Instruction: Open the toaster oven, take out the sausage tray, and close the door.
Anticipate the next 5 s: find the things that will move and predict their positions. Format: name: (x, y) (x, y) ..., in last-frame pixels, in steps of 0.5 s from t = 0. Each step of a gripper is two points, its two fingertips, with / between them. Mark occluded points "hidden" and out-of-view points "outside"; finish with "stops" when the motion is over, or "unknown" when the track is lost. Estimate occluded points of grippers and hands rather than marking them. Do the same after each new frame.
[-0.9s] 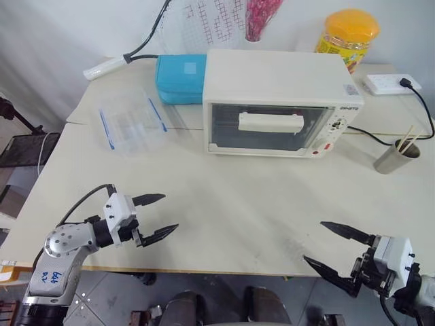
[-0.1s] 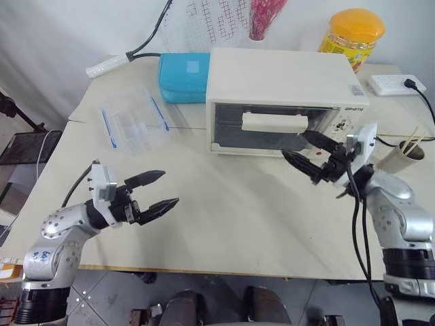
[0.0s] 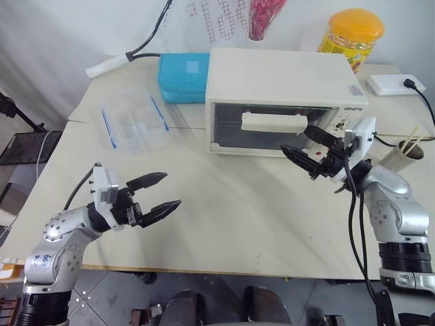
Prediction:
glass oven door with white handle: (269, 128) (269, 149) (268, 159) (262, 179) (261, 179) (257, 179) (255, 179) (254, 179) (254, 179) (258, 179) (259, 179)
metal baking tray: (260, 116) (260, 116) (260, 116) (263, 116) (262, 116) (257, 115) (255, 116) (254, 116) (256, 129) (258, 159) (256, 167)
red sausage: hidden (298, 112) (299, 112) (302, 113) (301, 112) (296, 112) (294, 113) (293, 112) (297, 128) (297, 156) (292, 160)
left gripper: (168, 174)/(181, 200) (185, 139)/(196, 153) (230, 135)/(230, 138) (231, 169)/(232, 171) (219, 171)/(225, 181) (205, 166)/(219, 183) (211, 148)/(226, 166) (217, 120)/(232, 138) (211, 117)/(226, 134) (209, 149)/(220, 159) (207, 162)/(210, 165)
right gripper: (302, 126)/(280, 145) (298, 154)/(280, 181) (296, 166)/(279, 198) (344, 201)/(320, 226) (302, 144)/(274, 170) (276, 120)/(262, 130) (264, 113)/(261, 118) (261, 112)/(259, 115) (261, 136)/(261, 140) (261, 168)/(261, 172) (261, 174)/(262, 179)

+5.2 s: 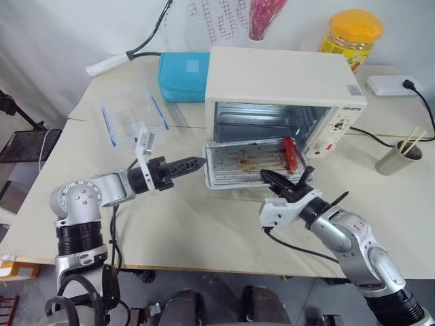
glass oven door with white handle: (259, 179) (260, 179) (260, 179) (261, 179) (259, 179) (257, 174) (264, 156) (271, 139) (276, 128) stops
metal baking tray: (255, 162) (250, 158) (240, 155) (226, 153) (192, 165) (153, 169) (158, 172) (163, 175) (188, 184) (245, 194) (264, 206)
red sausage: (290, 154) (283, 148) (275, 148) (263, 148) (225, 154) (189, 150) (195, 151) (201, 153) (228, 167) (283, 201) (298, 221)
left gripper: (207, 160)/(205, 162) (210, 156)/(206, 160) (212, 150)/(207, 156) (202, 153)/(199, 158) (172, 169)/(170, 175) (138, 180)/(139, 186) (143, 182)/(143, 188) (147, 184)/(147, 190) (168, 186)/(166, 192) (220, 187)/(215, 192) (236, 195)/(233, 201)
right gripper: (260, 170)/(262, 175) (255, 165)/(257, 170) (251, 166)/(250, 175) (264, 169)/(260, 181) (320, 182)/(319, 186) (314, 201)/(313, 205) (316, 196)/(312, 206) (318, 191)/(310, 208) (333, 191)/(316, 222) (345, 208)/(324, 244) (342, 205)/(317, 240)

